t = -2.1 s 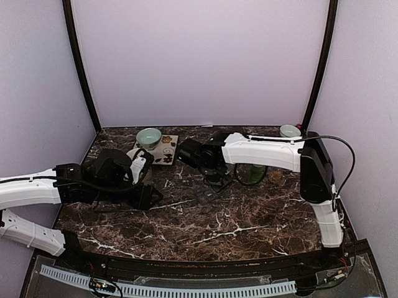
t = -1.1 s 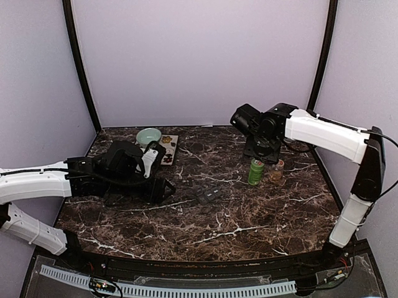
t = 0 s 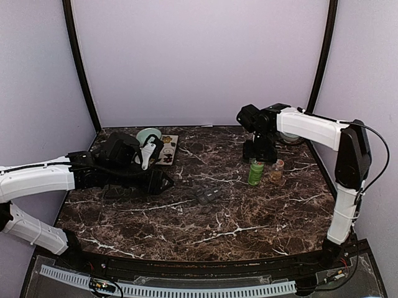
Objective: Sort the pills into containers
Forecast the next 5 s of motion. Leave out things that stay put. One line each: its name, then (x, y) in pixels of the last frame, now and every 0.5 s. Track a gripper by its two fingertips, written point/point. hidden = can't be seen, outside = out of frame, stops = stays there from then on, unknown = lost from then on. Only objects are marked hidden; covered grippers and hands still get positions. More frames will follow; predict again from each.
green pill bottle: (256, 173) (256, 173) (255, 173) (255, 173) (255, 173) (252, 173) (230, 162) (209, 143) (193, 134) (185, 132) (179, 132)
robot's left gripper: (160, 178)/(173, 183) (160, 177)/(173, 182) (161, 177)/(173, 182) (161, 177)/(174, 182) (161, 177)/(174, 182) (160, 176)/(175, 181) (162, 168)/(178, 171) (169, 153)/(177, 148) (168, 144)/(173, 134) (172, 140)/(174, 129) (175, 137)/(172, 126)
robot's right gripper: (249, 161)/(267, 162) (248, 162)/(266, 163) (248, 163)/(265, 164) (250, 163)/(263, 164) (250, 163)/(263, 164) (249, 164)/(261, 166) (228, 151)/(240, 154) (215, 134)/(225, 141) (204, 124)/(212, 132) (197, 123)/(202, 132) (192, 122)/(196, 132)

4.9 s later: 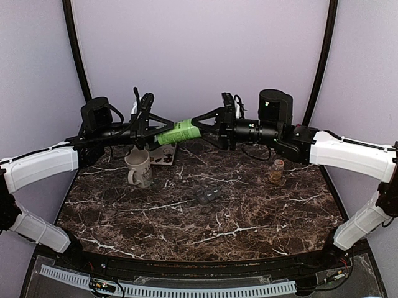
green pill bottle: (179, 132) (177, 131) (175, 130) (176, 130) (178, 135) (179, 135) (179, 135) (179, 134) (172, 130) (168, 131) (161, 131)
robot's left gripper: (175, 136)/(173, 126) (174, 138)/(172, 129) (174, 136)/(170, 129) (175, 136)/(170, 129) (177, 140)/(172, 131) (178, 140)/(173, 131) (178, 142)/(174, 133) (178, 140)/(174, 133) (169, 134)/(167, 130) (164, 134)/(164, 131) (154, 132)/(155, 131)
robot's right gripper: (192, 122)/(197, 133) (191, 122)/(195, 133) (191, 121)/(194, 132) (190, 123)/(195, 130) (193, 136)/(199, 134) (194, 140)/(201, 133) (197, 141)/(206, 131) (203, 143)/(216, 134) (204, 128)/(214, 136) (197, 121)/(204, 138) (209, 150)/(224, 153)

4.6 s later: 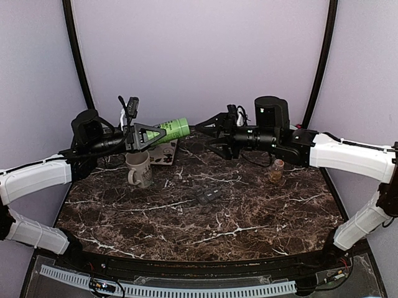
green pill bottle: (167, 131) (159, 131) (155, 132) (153, 134) (152, 135) (150, 136) (146, 138) (144, 140) (142, 141) (145, 139) (146, 136)
robot's left gripper: (164, 135)/(164, 132) (152, 132)/(152, 130) (150, 136)/(151, 135) (149, 137)/(150, 136) (148, 138)/(150, 136) (146, 138)/(147, 137) (143, 141)/(143, 140) (140, 144)/(139, 145) (140, 144)/(138, 146) (141, 142)/(141, 142) (142, 138)/(144, 137)
robot's right gripper: (197, 127)/(205, 143) (211, 165)/(227, 164) (208, 192)/(222, 184) (206, 194)/(220, 187) (206, 197)/(221, 189) (206, 196)/(217, 191) (206, 191)/(218, 189) (207, 190)/(221, 191) (201, 181)/(220, 178) (209, 199)/(225, 181) (209, 196)/(223, 175)

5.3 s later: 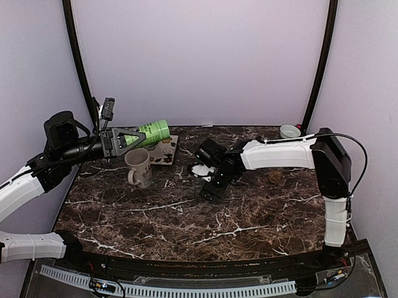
green pill bottle: (147, 135) (149, 135) (150, 135) (150, 135) (150, 134) (150, 135) (154, 138) (161, 139) (165, 141) (167, 139) (167, 137)
robot's left gripper: (142, 138)/(144, 136) (143, 138)/(146, 136) (145, 138)/(148, 136) (145, 138)/(149, 136) (145, 137)/(148, 135) (145, 137)/(147, 135) (149, 141)/(150, 139) (158, 143)/(157, 141) (163, 145)/(161, 143) (164, 141)/(161, 138) (164, 140)/(161, 137)
robot's right gripper: (207, 199)/(218, 178) (206, 198)/(215, 180) (208, 192)/(213, 183) (207, 189)/(214, 181) (207, 192)/(219, 182) (205, 182)/(218, 171) (196, 151)/(213, 147) (191, 127)/(203, 135) (186, 118)/(192, 132) (183, 124)/(189, 139) (178, 132)/(183, 142)

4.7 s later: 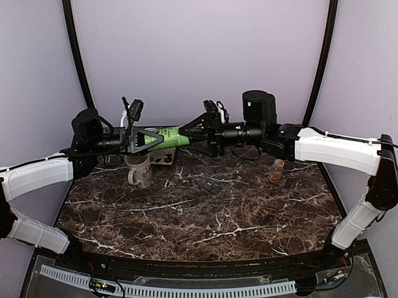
robot's right gripper: (179, 132)/(185, 145) (178, 132)/(183, 143) (178, 133)/(183, 143) (178, 133)/(182, 142) (181, 137)/(185, 138) (184, 140)/(189, 135) (185, 147)/(193, 140) (190, 139)/(197, 142) (187, 124)/(193, 139) (183, 123)/(189, 138) (182, 124)/(186, 133)

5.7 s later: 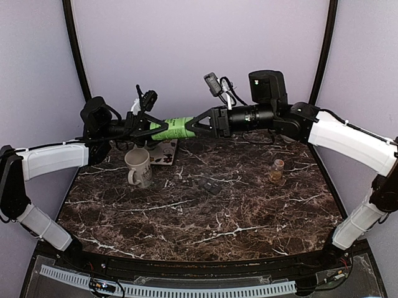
green pill bottle: (173, 129) (173, 129) (175, 130) (175, 130) (175, 129) (175, 128) (177, 126) (178, 124) (178, 121) (173, 117) (170, 115)
robot's left gripper: (173, 133)/(167, 127) (173, 134)/(166, 127) (174, 135)/(168, 129) (175, 132)/(171, 129) (173, 131)/(170, 129) (173, 132)/(170, 130) (172, 130)/(169, 128) (178, 127)/(172, 120) (177, 126)/(171, 118) (173, 122)/(165, 115) (167, 120)/(163, 115)
robot's right gripper: (187, 127)/(193, 124) (187, 129)/(194, 122) (185, 136)/(196, 129) (195, 120)/(206, 126) (195, 115)/(204, 132) (187, 121)/(194, 136) (187, 122)/(192, 130) (192, 123)/(198, 121) (192, 122)/(199, 117) (190, 133)/(201, 125) (194, 133)/(205, 134)

